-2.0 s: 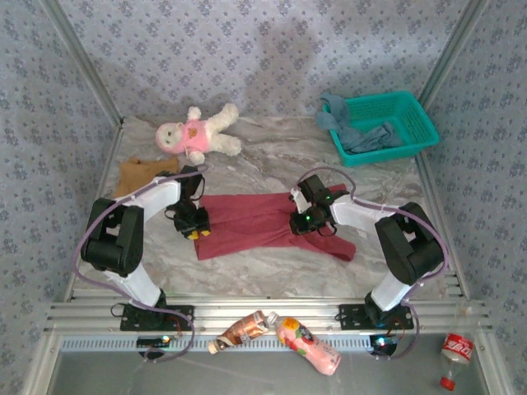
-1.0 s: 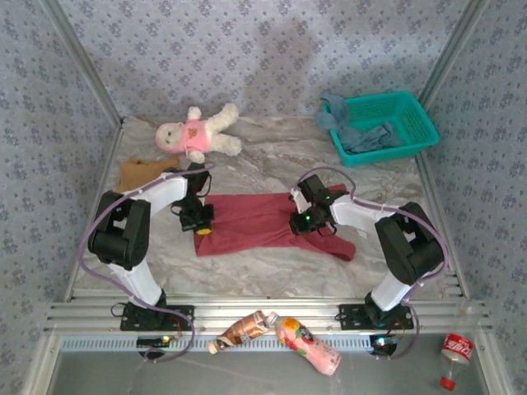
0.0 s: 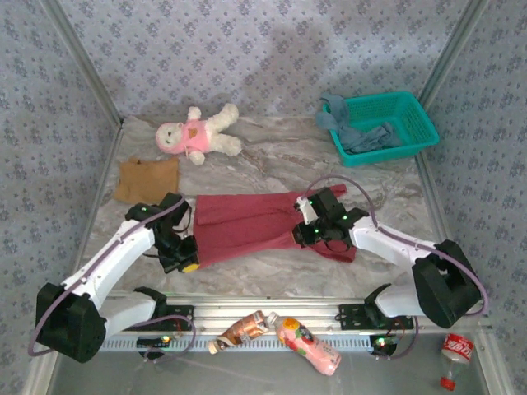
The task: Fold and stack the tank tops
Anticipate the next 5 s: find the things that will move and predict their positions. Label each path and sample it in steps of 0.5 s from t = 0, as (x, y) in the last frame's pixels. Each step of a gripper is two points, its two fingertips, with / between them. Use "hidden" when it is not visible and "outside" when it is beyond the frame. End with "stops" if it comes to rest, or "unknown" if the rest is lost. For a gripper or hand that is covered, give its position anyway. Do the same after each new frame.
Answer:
robot's left gripper: (194, 268)/(194, 268) (193, 249)/(193, 249) (197, 234)/(197, 234) (193, 229)/(193, 229) (192, 228)/(203, 224) (208, 248)/(221, 244) (207, 253)/(219, 250) (202, 256)/(215, 254) (201, 257)/(214, 255) (204, 236)/(216, 234) (207, 201)/(219, 200)
robot's right gripper: (295, 236)/(296, 236) (292, 234)/(293, 234) (291, 228)/(293, 228) (293, 227)/(300, 226) (325, 245)/(340, 248) (340, 255)/(353, 264) (347, 249)/(350, 251) (351, 236)/(353, 237) (350, 226)/(353, 228) (347, 213)/(355, 217) (324, 224)/(332, 228)

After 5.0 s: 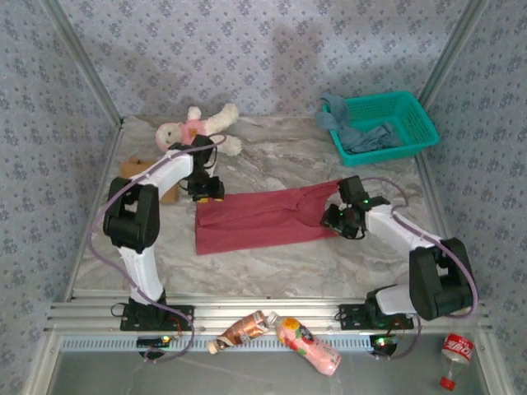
red tank top: (269, 217) (262, 218) (253, 218) (257, 214) (258, 213) (258, 213) (258, 213) (259, 210) (264, 203) (266, 198) (268, 195)
robot's left gripper: (207, 201)/(219, 200) (203, 223)/(214, 222) (197, 252)/(209, 249) (185, 246)/(200, 241) (189, 253)/(203, 248) (190, 255)/(198, 251) (194, 254)/(195, 253) (196, 248)/(196, 248) (220, 206)/(220, 206) (239, 188)/(239, 188) (246, 180)/(251, 179)
robot's right gripper: (325, 224)/(333, 228) (313, 212)/(321, 215) (298, 191)/(307, 191) (285, 189)/(298, 184) (235, 259)/(244, 244) (227, 282)/(231, 264) (225, 279)/(225, 273) (224, 270)/(224, 269) (253, 230)/(253, 230) (271, 215)/(271, 214) (277, 204)/(278, 203)

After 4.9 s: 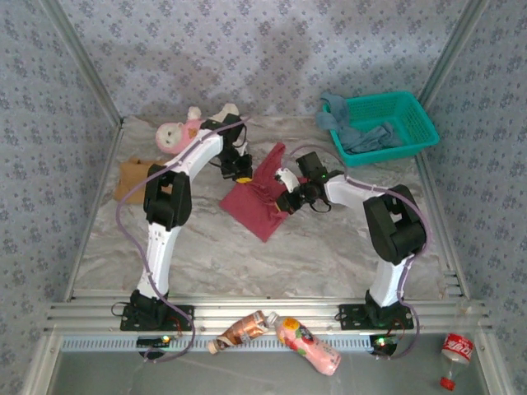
red tank top: (268, 195) (272, 193) (272, 193) (272, 193) (272, 193) (267, 194) (254, 204) (255, 201) (258, 195) (252, 200) (244, 207)
robot's left gripper: (247, 181)/(248, 181) (243, 170)/(253, 169) (231, 187)/(243, 185) (219, 212)/(232, 210) (223, 207)/(233, 204) (227, 206)/(228, 206) (210, 210)/(210, 210) (223, 186)/(224, 186) (236, 168)/(237, 168) (232, 174)/(232, 174) (199, 195)/(199, 195)
robot's right gripper: (277, 206)/(277, 205) (284, 195)/(287, 193) (291, 187)/(299, 183) (261, 235)/(269, 222) (263, 237)/(267, 225) (262, 229)/(262, 229) (245, 242)/(245, 241) (259, 212)/(259, 212) (265, 196)/(265, 196) (253, 207)/(254, 207) (230, 234)/(230, 234)

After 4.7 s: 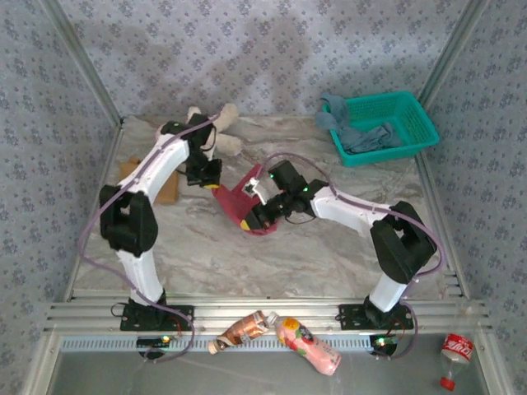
red tank top: (247, 205) (242, 209) (240, 207) (245, 201) (245, 201) (250, 206) (260, 211) (270, 213) (271, 212) (254, 207) (220, 191)
robot's left gripper: (215, 186)/(215, 186) (203, 191)/(203, 191) (229, 175)/(229, 175) (230, 166)/(242, 164) (214, 184)/(227, 182) (215, 193)/(228, 191) (227, 197)/(239, 195) (242, 203)/(254, 202) (253, 205)/(257, 205) (234, 195)/(235, 195) (186, 185)/(187, 185)
robot's right gripper: (243, 225)/(244, 225) (234, 225)/(234, 225) (260, 201)/(260, 201) (271, 195)/(276, 194) (248, 200)/(254, 197) (257, 228)/(261, 226) (275, 232)/(279, 230) (282, 233)/(286, 231) (282, 233)/(286, 231) (275, 221)/(287, 217) (264, 205)/(276, 203)

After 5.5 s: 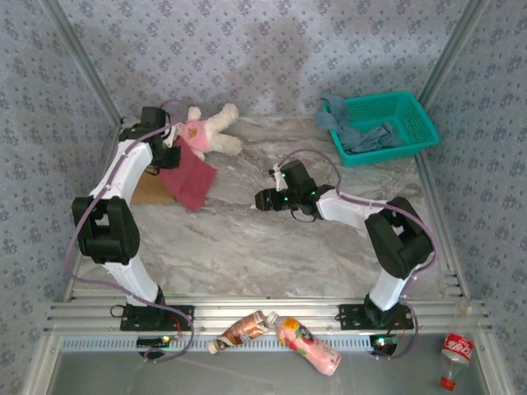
red tank top: (186, 175) (172, 176) (157, 177) (148, 177) stops
blue tank top: (354, 130) (354, 130) (354, 130) (354, 130) (354, 130) (354, 130) (354, 130) (346, 132) (325, 137) (304, 143) (275, 188)
robot's left gripper: (170, 163)/(170, 163) (143, 159)/(144, 159) (126, 162)/(127, 162) (118, 184)/(126, 183) (100, 173)/(124, 169) (154, 166)/(176, 157) (223, 174)/(242, 166) (235, 173)/(253, 163) (235, 170)/(254, 159) (212, 151)/(231, 139) (199, 174)/(219, 163)
robot's right gripper: (257, 201)/(270, 200) (255, 199)/(267, 198) (252, 197)/(264, 196) (250, 199)/(262, 198) (278, 182)/(292, 181) (339, 132)/(361, 135) (363, 132)/(383, 139) (366, 139)/(378, 146) (372, 116)/(372, 116) (346, 52)/(347, 52) (293, 158)/(296, 159)

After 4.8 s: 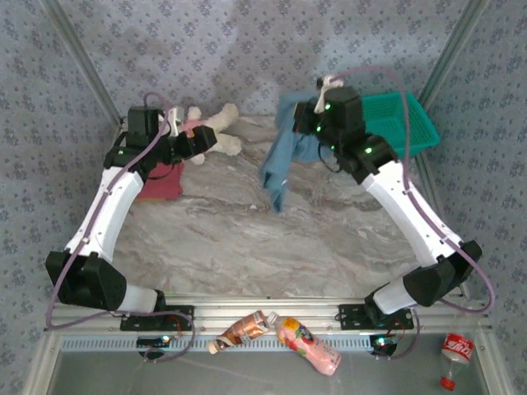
blue tank top: (291, 146) (278, 200) (280, 208) (281, 208) (281, 208) (282, 198) (254, 168) (219, 168) (244, 198) (269, 209) (276, 211)
robot's left gripper: (196, 149)/(216, 138) (209, 206)/(229, 197) (234, 210)/(247, 207) (238, 209)/(240, 208) (237, 202)/(237, 202) (230, 190)/(230, 190) (202, 117)/(202, 117) (128, 95)/(128, 95) (183, 90)/(183, 90) (243, 133)/(255, 134) (231, 158)/(247, 159)
robot's right gripper: (301, 107)/(301, 107) (309, 188)/(322, 190) (277, 228)/(294, 223) (242, 247)/(256, 237) (226, 236)/(237, 227) (248, 221)/(249, 221) (302, 148)/(302, 148) (292, 128)/(293, 127) (319, 123)/(320, 123) (325, 161)/(331, 158) (312, 168)/(327, 164)

